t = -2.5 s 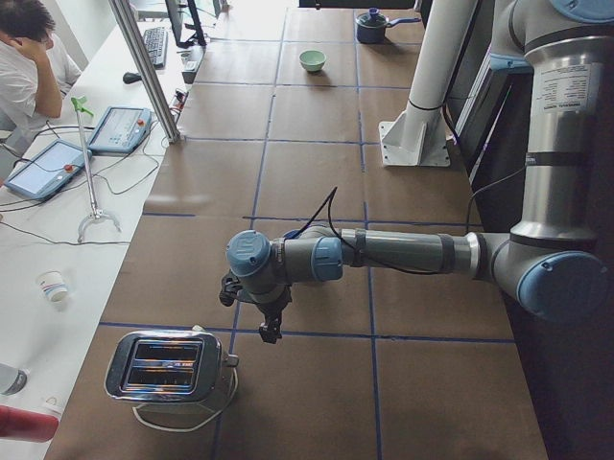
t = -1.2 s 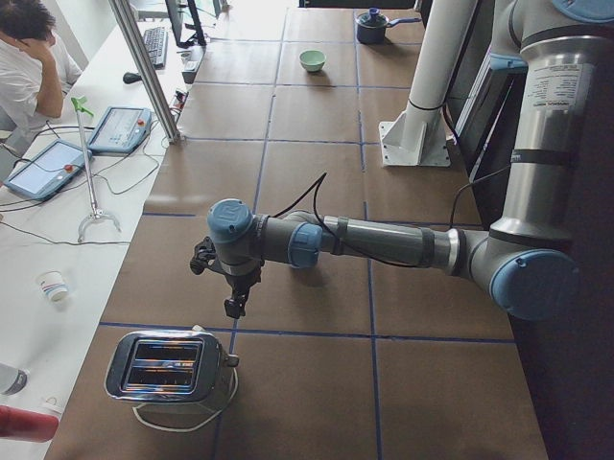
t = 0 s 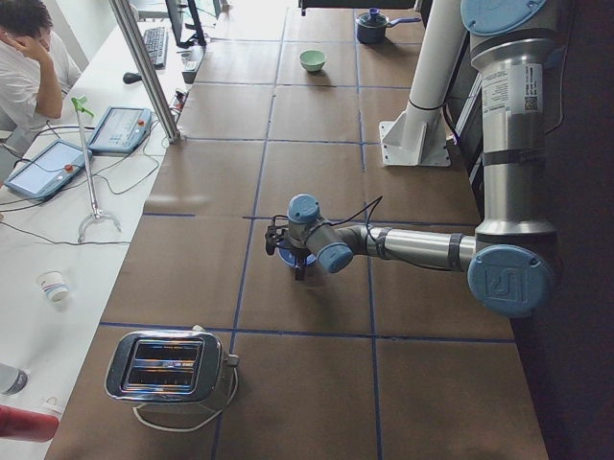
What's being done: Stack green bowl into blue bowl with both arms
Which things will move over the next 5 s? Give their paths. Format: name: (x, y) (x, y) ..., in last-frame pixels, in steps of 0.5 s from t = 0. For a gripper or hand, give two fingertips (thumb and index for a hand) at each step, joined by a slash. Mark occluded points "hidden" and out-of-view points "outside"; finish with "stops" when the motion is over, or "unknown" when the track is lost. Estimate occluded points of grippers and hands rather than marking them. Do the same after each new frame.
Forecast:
blue bowl: (298, 250) (302, 246) (300, 212) (298, 175) (296, 138) (301, 134) (308, 134) stops
left gripper: (298, 279)/(301, 279) (303, 268)/(306, 268) (301, 231)/(305, 231) (300, 192)/(303, 192) (298, 153)/(301, 153) (301, 149)/(305, 149) (306, 150)/(310, 150) (279, 191)/(285, 193) (249, 235)/(258, 238) (240, 277)/(250, 281) (256, 319)/(264, 322)
right gripper: (303, 15)/(304, 14) (303, 15)/(304, 14) (303, 16)/(304, 15) (303, 16)/(304, 15) (303, 16)/(304, 15) (304, 16)/(305, 15) (304, 16)/(305, 15) (301, 17)/(302, 16) (298, 17)/(299, 16) (297, 22)/(298, 21) (299, 34)/(300, 32)

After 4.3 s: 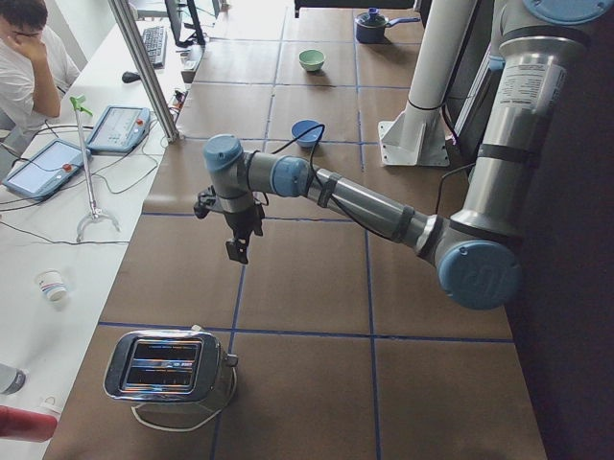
green bowl: (312, 60) (312, 60) (312, 60) (312, 60) (312, 60) (304, 65) (294, 70) (298, 90) (304, 111) (308, 129) (308, 129)
left gripper: (233, 259)/(244, 263) (249, 300)/(258, 304) (259, 328)/(267, 331) (259, 328)/(267, 331) (259, 328)/(267, 331) (259, 329)/(268, 331) (260, 330)/(269, 332) (260, 328)/(269, 331) stops
right gripper: (296, 17)/(297, 16) (298, 29)/(299, 27) (301, 39)/(302, 37) (307, 47)/(308, 45) (313, 55)/(314, 53) (306, 60)/(307, 57) (297, 64)/(298, 60) (302, 83)/(303, 79) (308, 103)/(309, 99) (312, 120)/(314, 116) (311, 120)/(313, 115)
human hand: (23, 36)/(9, 36) (24, 35)/(11, 34) (26, 35)/(14, 32) (28, 35)/(17, 33) (30, 35)/(20, 34) (32, 35)/(22, 31) (34, 34)/(25, 27) (35, 33)/(26, 26) stops

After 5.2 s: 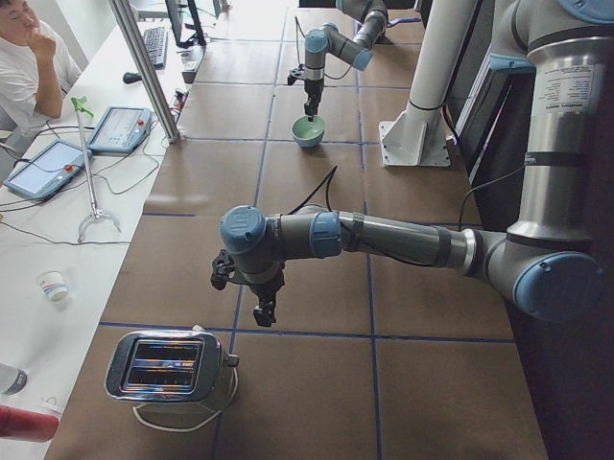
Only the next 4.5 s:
left gripper: (259, 323)/(267, 326) (260, 325)/(267, 328) (260, 327)/(268, 330) (264, 329)/(272, 332) stops
right gripper: (310, 121)/(313, 115) (293, 72)/(296, 68) (279, 25)/(281, 23) (297, 15)/(299, 13) (312, 6)/(314, 5) stops

